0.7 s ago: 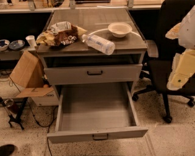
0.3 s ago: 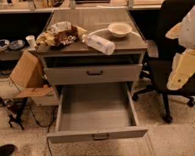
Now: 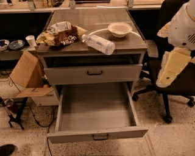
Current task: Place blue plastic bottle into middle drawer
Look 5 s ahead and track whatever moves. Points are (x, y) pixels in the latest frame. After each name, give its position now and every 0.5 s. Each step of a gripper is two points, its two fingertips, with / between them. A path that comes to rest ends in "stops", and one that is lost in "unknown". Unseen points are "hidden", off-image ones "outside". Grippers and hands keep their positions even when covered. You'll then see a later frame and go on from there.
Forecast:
robot gripper with yellow fingers: (161, 85)/(159, 34) (129, 77)/(135, 32) (116, 73)/(127, 32) (114, 71)/(125, 32) (104, 63)/(117, 31) (92, 54)/(103, 29) (80, 53)/(91, 29) (79, 55)/(89, 32) (81, 55)/(90, 34) (84, 55)/(92, 36) (86, 52)/(91, 41)

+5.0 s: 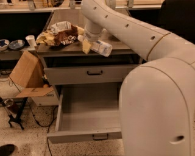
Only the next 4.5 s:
clear plastic bottle with blue label: (96, 46) (106, 43) (106, 52) (101, 66) (96, 81) (88, 95) (85, 106) (83, 114) (83, 120) (83, 124)
robot gripper with yellow fingers: (86, 52)/(91, 41) (96, 49)/(101, 37) (96, 57)/(101, 46) (92, 72)/(97, 61) (87, 86)/(92, 75) (81, 101)/(85, 89) (79, 112)/(82, 101) (77, 120)/(80, 109) (75, 123)/(80, 109) (74, 126)/(80, 109)

